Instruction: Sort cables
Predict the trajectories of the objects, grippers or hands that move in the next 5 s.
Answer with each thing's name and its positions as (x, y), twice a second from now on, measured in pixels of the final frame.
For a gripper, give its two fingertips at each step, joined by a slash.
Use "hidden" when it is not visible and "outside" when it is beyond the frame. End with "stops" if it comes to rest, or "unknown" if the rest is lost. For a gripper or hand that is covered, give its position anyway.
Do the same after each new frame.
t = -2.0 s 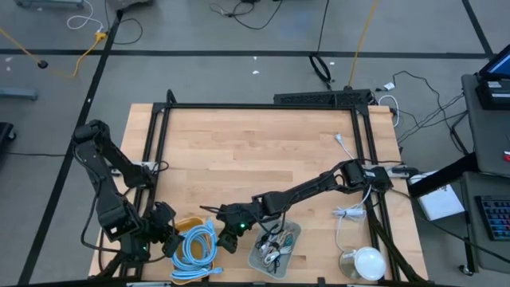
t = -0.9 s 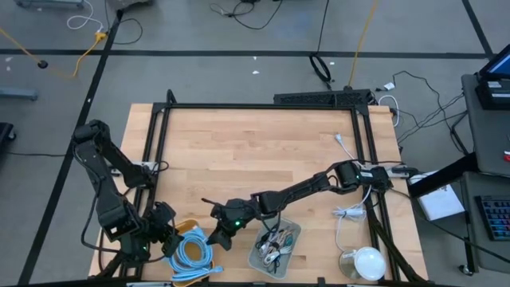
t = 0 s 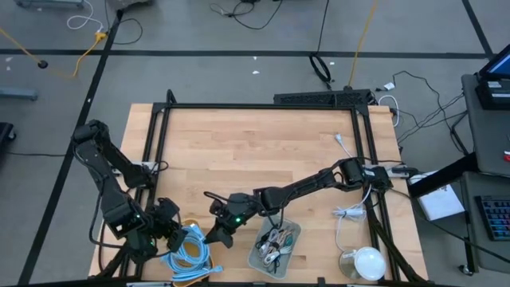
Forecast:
robot's left gripper: (182, 225)/(188, 231) (186, 214)/(192, 220) (177, 240)/(177, 240) (178, 239)/(178, 240) (173, 232)/(179, 238) (185, 231)/(190, 237) (177, 240)/(178, 241) (161, 255)/(161, 255) (164, 242)/(165, 243) (165, 239)/(166, 239) (167, 231)/(167, 232)
robot's right gripper: (205, 244)/(205, 243) (204, 246)/(205, 245) (206, 248)/(206, 247) (205, 247)/(205, 246) (206, 251)/(206, 251) (203, 252)/(203, 251) (202, 249)/(202, 248) (206, 251)/(206, 249) (207, 257)/(206, 253) (209, 253)/(207, 248) (210, 259)/(208, 253)

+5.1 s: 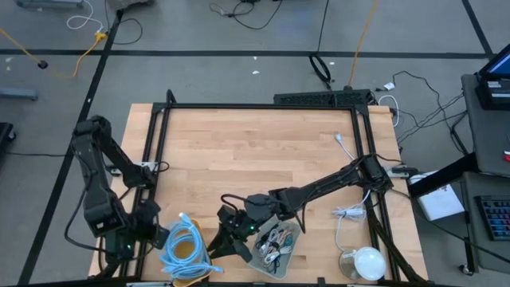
robot's left gripper: (165, 234)/(166, 234) (167, 253)/(168, 253) (163, 246)/(163, 246) (167, 239)/(175, 244) (170, 225)/(180, 231) (166, 202)/(168, 204) (178, 206)/(178, 206) stops
robot's right gripper: (210, 259)/(208, 253) (208, 256)/(206, 250) (206, 254)/(204, 249) (206, 254)/(204, 248) (206, 254)/(205, 249) (239, 202)/(241, 195) (275, 197)/(275, 197) (270, 213)/(270, 213) (268, 218)/(268, 218) (272, 214)/(272, 214) (267, 217)/(267, 217)

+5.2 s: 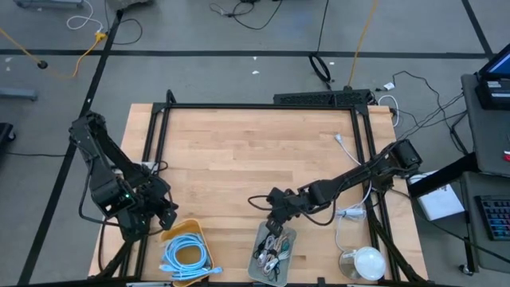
robot's left gripper: (178, 206)/(178, 206) (177, 206)/(177, 206) (161, 210)/(161, 210) (180, 220)/(180, 220) (192, 217)/(192, 217) (198, 221)/(198, 221) (199, 221)/(199, 221) (201, 213)/(204, 218) (191, 215)/(192, 227) (181, 221)/(183, 232) (182, 224)/(184, 235)
robot's right gripper: (268, 217)/(268, 217) (266, 225)/(266, 225) (258, 225)/(258, 225) (249, 224)/(249, 224) stops

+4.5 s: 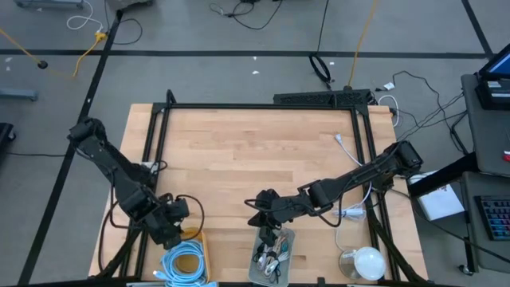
coiled light blue cable: (184, 264) (184, 263) (185, 263) (188, 259) (192, 253) (205, 251) (205, 252) (196, 257) (199, 249) (201, 246) (203, 246)
yellow plastic bin: (186, 258) (187, 257) (187, 256) (189, 252) (192, 247) (206, 244) (206, 245) (198, 252) (200, 243) (202, 240) (204, 240)
robot's left gripper: (181, 221)/(183, 232) (182, 224)/(184, 235) (185, 225)/(187, 233) (186, 227)/(186, 227) (187, 220)/(187, 220) (198, 217)/(198, 217) (201, 219)/(201, 219) (192, 224)/(193, 227) (195, 215)/(195, 215) (208, 210)/(209, 212) (186, 203)/(187, 204)

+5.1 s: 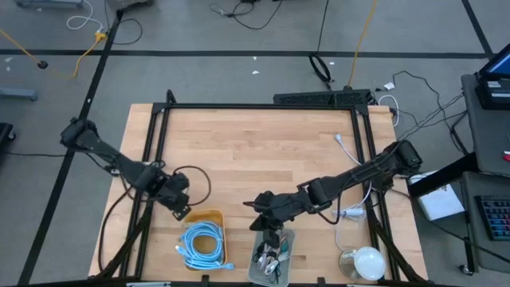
robot's left gripper: (180, 202)/(181, 202) (177, 219)/(177, 219) (183, 221)/(183, 221) (176, 211)/(176, 211) (174, 192)/(174, 192) (194, 192)/(195, 192) (207, 206)/(207, 207) (210, 212)/(210, 212) (212, 216)/(212, 216) (228, 195)/(228, 195) (231, 183)/(231, 183)
robot's right gripper: (249, 229)/(249, 229) (269, 197)/(269, 197) (283, 179)/(283, 179) (298, 199)/(298, 199) (309, 235)/(309, 235) (295, 237)/(295, 237) (291, 225)/(291, 225) (297, 204)/(297, 204) (296, 203)/(296, 203) (303, 196)/(303, 196) (322, 189)/(322, 189)

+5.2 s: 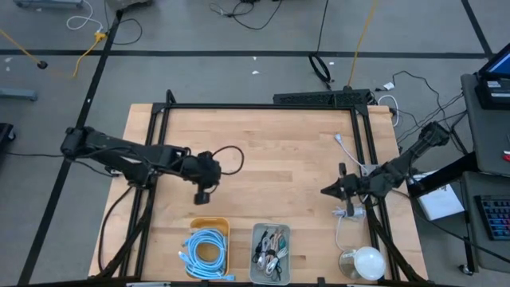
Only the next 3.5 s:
robot's left gripper: (221, 183)/(221, 183) (211, 193)/(211, 193) (198, 189)/(198, 189) (198, 182)/(198, 182) stops

